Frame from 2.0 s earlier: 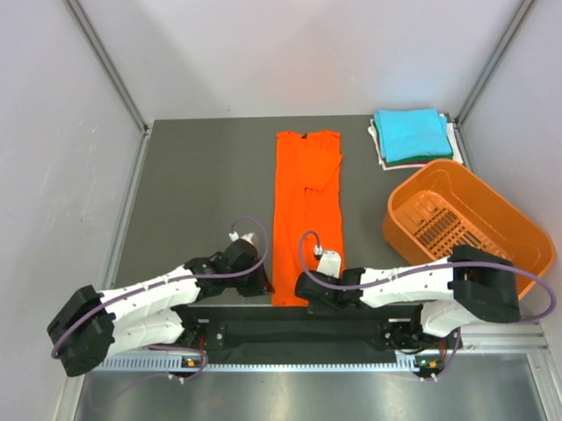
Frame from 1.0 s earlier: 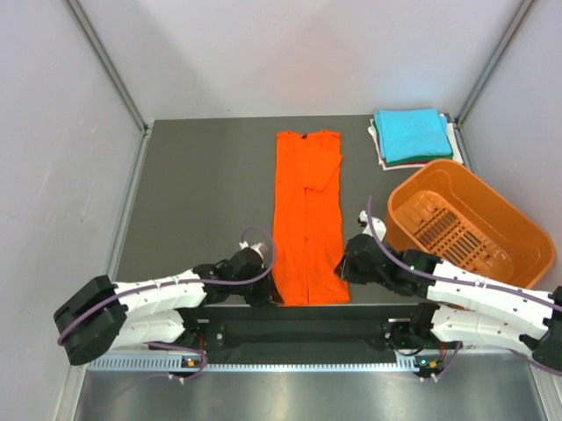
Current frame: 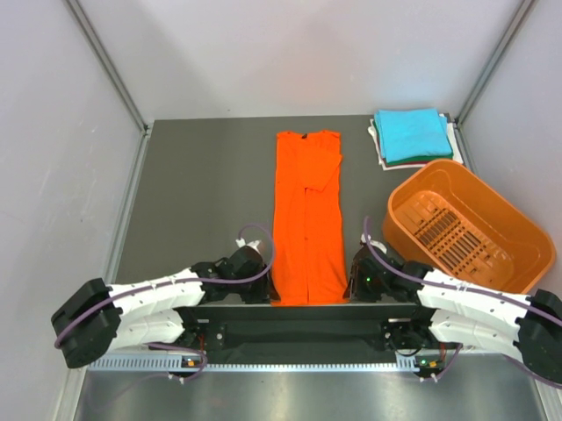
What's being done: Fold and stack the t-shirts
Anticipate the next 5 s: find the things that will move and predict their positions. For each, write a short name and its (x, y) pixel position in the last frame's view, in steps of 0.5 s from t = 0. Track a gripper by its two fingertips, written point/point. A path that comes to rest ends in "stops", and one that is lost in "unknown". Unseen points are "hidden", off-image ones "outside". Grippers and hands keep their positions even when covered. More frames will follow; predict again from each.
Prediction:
orange t-shirt: (308, 219) (308, 219) (308, 219) (308, 216) (308, 205) (308, 190) (308, 185) stops
robot's left gripper: (270, 301)/(279, 299) (267, 301)/(276, 299) (270, 302)/(273, 302) (280, 298)/(280, 298) (280, 263)/(280, 263) (282, 199)/(282, 199) (276, 186)/(276, 186) (279, 179)/(279, 179) (277, 175)/(277, 175) (267, 174)/(272, 172) (285, 184)/(288, 183)
robot's right gripper: (345, 295)/(350, 296) (346, 295)/(346, 295) (347, 295)/(347, 295) (345, 291)/(345, 291) (341, 257)/(341, 257) (341, 202)/(341, 202) (340, 186)/(340, 186) (338, 184)/(338, 184) (338, 178)/(338, 178) (339, 173)/(343, 173) (337, 177)/(338, 177)

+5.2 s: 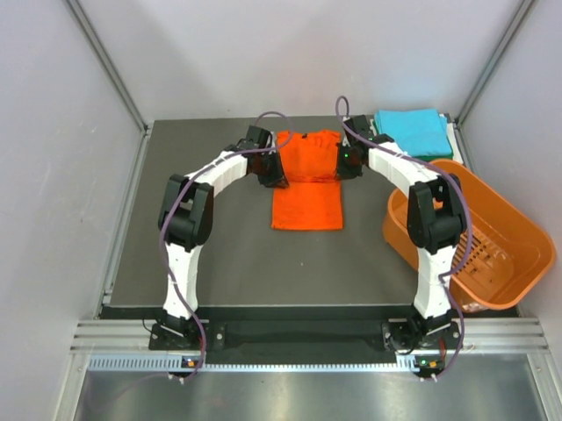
robot's left gripper: (285, 186)/(288, 185) (286, 174)/(289, 173) (282, 174)/(285, 173) (273, 169)/(277, 168) (269, 174)/(278, 172) (272, 170)/(281, 170) (274, 174)/(282, 175) (275, 174)/(283, 174) stops

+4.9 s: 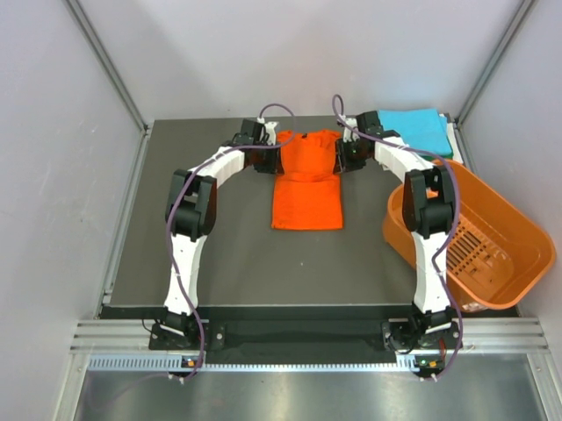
robot's left gripper: (278, 172)/(283, 173) (281, 173)/(281, 173) (278, 170)/(278, 170) (274, 170)/(280, 169) (278, 181)/(286, 180) (283, 220)/(291, 219) (274, 220)/(283, 218) (268, 226)/(277, 224) (268, 230)/(276, 228) (271, 228)/(273, 228) (271, 234)/(271, 234)
robot's right gripper: (335, 173)/(340, 172) (336, 177)/(336, 177) (338, 177)/(338, 177) (340, 177)/(345, 176) (340, 180)/(342, 180) (339, 224)/(340, 224) (342, 223)/(344, 223) (338, 216)/(348, 217) (339, 220)/(349, 223) (339, 225)/(348, 228) (343, 233)/(343, 233)

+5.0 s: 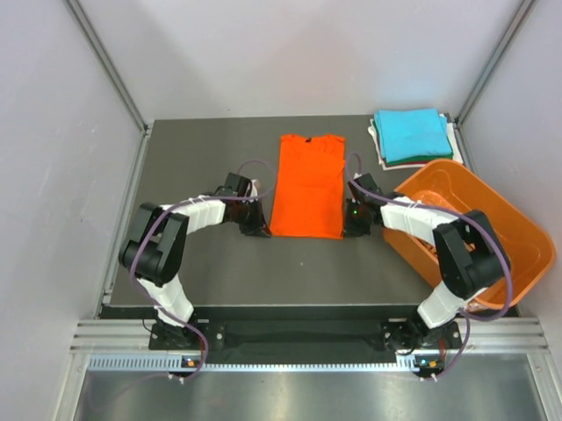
orange t-shirt: (310, 187) (310, 216) (312, 219) (312, 219) (312, 219) (312, 219) (312, 219) (312, 218) (312, 213) (311, 202) (312, 192)
robot's left gripper: (271, 236)/(271, 236) (270, 270)/(270, 270) (266, 273)/(275, 270) (272, 273)/(281, 270) (275, 272)/(279, 271) (273, 273)/(278, 271) (275, 274)/(275, 274) (277, 277)/(277, 277) (280, 253)/(280, 253) (272, 211)/(272, 211) (274, 166)/(274, 166)
robot's right gripper: (343, 235)/(343, 235) (350, 264)/(350, 264) (353, 269)/(360, 270) (352, 273)/(359, 275) (348, 270)/(356, 273) (351, 273)/(351, 273) (351, 273)/(351, 273) (355, 273)/(355, 273) (355, 246)/(355, 246) (356, 211)/(356, 211) (349, 164)/(349, 164)

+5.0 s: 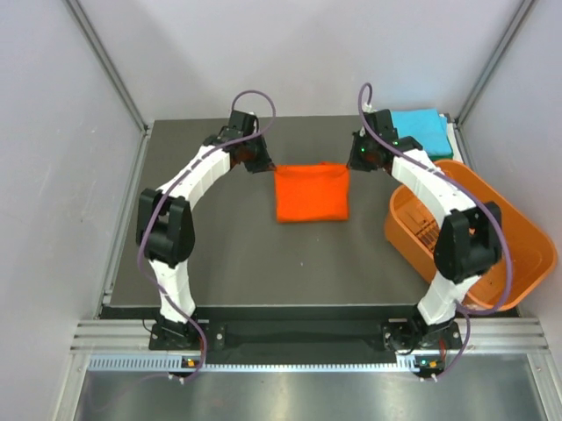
orange t-shirt: (312, 192) (308, 184) (306, 182) (306, 176) (306, 177) (306, 177) (306, 177) (303, 180) (296, 188) (292, 194) (292, 194)
robot's left gripper: (274, 168)/(274, 168) (270, 159)/(270, 159) (271, 154)/(271, 154) (275, 144)/(275, 144) (277, 148)/(277, 148) (261, 151)/(272, 147) (260, 193)/(271, 189) (270, 195)/(274, 194) (263, 203)/(263, 203) (242, 215)/(252, 212) (266, 181)/(274, 178)
robot's right gripper: (349, 166)/(349, 166) (342, 157)/(342, 157) (341, 157)/(341, 157) (346, 153)/(346, 153) (351, 149)/(352, 150) (338, 149)/(354, 153) (330, 172)/(344, 174) (335, 182)/(341, 183) (328, 188)/(329, 189) (315, 199)/(326, 201) (322, 188)/(332, 190)

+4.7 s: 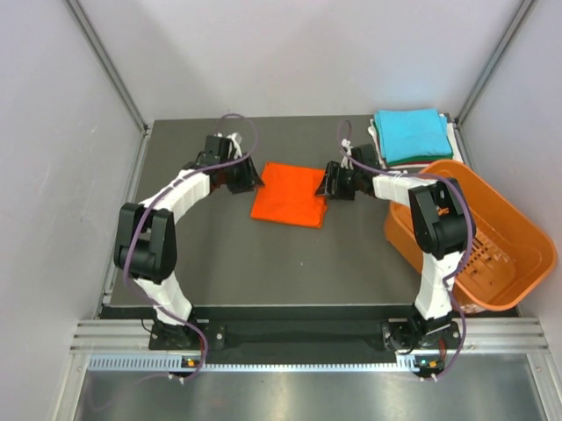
robot's left gripper: (254, 189)/(264, 186) (271, 183)/(279, 179) (274, 168)/(282, 165) (280, 181)/(289, 179) (265, 211)/(276, 208) (267, 205)/(277, 202) (262, 208)/(272, 204) (258, 215)/(268, 210) (259, 209)/(269, 205) (247, 206)/(258, 201) (253, 204)/(263, 199)
robot's right gripper: (317, 194)/(330, 197) (325, 186)/(328, 187) (327, 185)/(328, 185) (326, 176)/(334, 180) (327, 176)/(328, 177) (330, 176)/(335, 178) (324, 217)/(324, 217) (329, 216)/(329, 216) (319, 220)/(319, 220) (326, 217)/(331, 218) (317, 174)/(334, 176)

